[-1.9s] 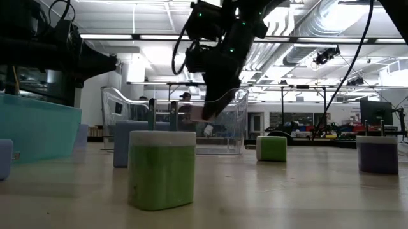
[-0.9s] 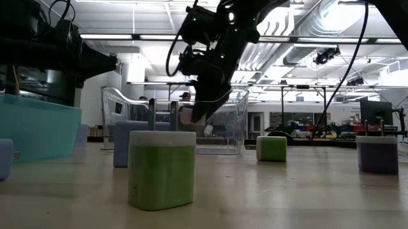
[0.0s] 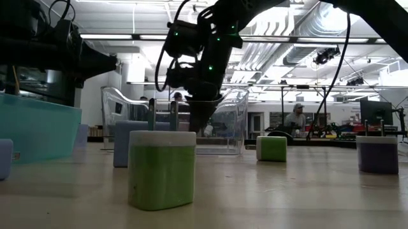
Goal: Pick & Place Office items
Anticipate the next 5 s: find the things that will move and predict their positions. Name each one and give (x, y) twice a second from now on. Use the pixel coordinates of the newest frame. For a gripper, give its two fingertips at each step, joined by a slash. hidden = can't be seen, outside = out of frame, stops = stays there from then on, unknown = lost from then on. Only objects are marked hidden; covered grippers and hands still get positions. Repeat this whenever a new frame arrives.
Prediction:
pink charger: (187, 130) (187, 131) (194, 142) stops
green and white charger: (272, 149) (272, 149) (272, 149) (272, 149) (272, 149) (272, 149) (272, 149) (272, 149) (272, 149) (272, 149) (256, 134)
robot's right gripper: (193, 135)/(195, 134) (194, 135)/(196, 135) (193, 135)/(196, 134) (191, 134)/(194, 133) (191, 97)/(193, 93) (236, 83)/(241, 81) (247, 70)/(254, 72) (261, 98)/(269, 100) (270, 132)/(277, 132) (273, 146)/(280, 145) (273, 148)/(279, 147)

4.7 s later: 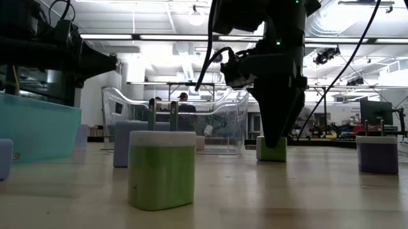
green and white charger: (272, 149) (246, 124) (221, 100) (195, 75) (194, 99) (198, 125) (197, 135) (195, 141) stops
robot's right gripper: (273, 148)/(280, 147) (274, 148)/(278, 147) (284, 122)/(283, 128) (201, 71)/(202, 81) (193, 102)/(195, 105) (201, 115)/(203, 119) (198, 125)/(200, 128) (196, 125)/(200, 128) (176, 86)/(178, 89) (174, 60)/(172, 69) (159, 90)/(158, 99)

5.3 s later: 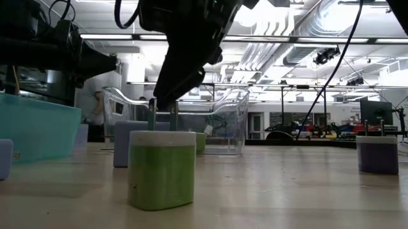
blue-gray power adapter: (142, 144) (142, 144) (141, 144) (139, 144) (137, 139) (136, 107) (132, 67) (142, 91) (152, 115) (155, 129) (155, 133)
robot's right gripper: (161, 99)/(161, 108) (166, 124)/(166, 128) (156, 132)/(158, 136) (158, 141)/(160, 143) (157, 141)/(159, 143) (153, 101)/(154, 105) (141, 60)/(143, 65) (162, 100)/(165, 102) (162, 114)/(165, 115) (165, 129)/(167, 130) (164, 129)/(167, 130)

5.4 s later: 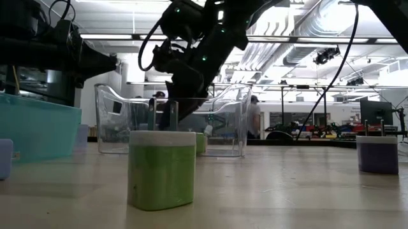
robot's right gripper: (163, 128)/(166, 129) (155, 93)/(158, 94) (142, 68)/(142, 73) (172, 82)/(171, 90) (238, 87)/(237, 97) (298, 91)/(301, 96) (317, 110)/(321, 112) (339, 128)/(341, 131) (339, 129)/(341, 132) (355, 140)/(354, 139) (371, 142)/(368, 141)

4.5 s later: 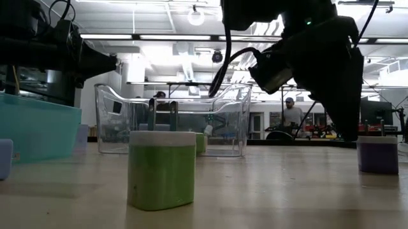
purple and white charger: (377, 154) (377, 154) (377, 154) (377, 154) (378, 154) (379, 154) (346, 125) (237, 74) (198, 79) (212, 98) (213, 111)
robot's right gripper: (355, 140)/(354, 139) (371, 142)/(368, 141) (378, 145)/(375, 142) (385, 153)/(379, 148) (386, 152)/(380, 148) (387, 151)/(383, 148) (353, 126)/(351, 130) (229, 57)/(231, 74) (201, 78)/(203, 84) (217, 97)/(218, 99) (209, 95)/(208, 98)

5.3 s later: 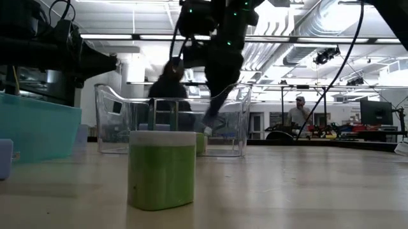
purple and white charger: (213, 119) (222, 132) (221, 133) (220, 139) stops
robot's right gripper: (213, 114)/(213, 115) (224, 129)/(223, 130) (225, 131)/(224, 133) (225, 132)/(224, 133) (210, 108)/(210, 110) (180, 80)/(178, 82) (154, 38)/(150, 48) (153, 43)/(148, 58) (144, 70)/(135, 88) (157, 88)/(140, 108) (175, 102)/(153, 118)

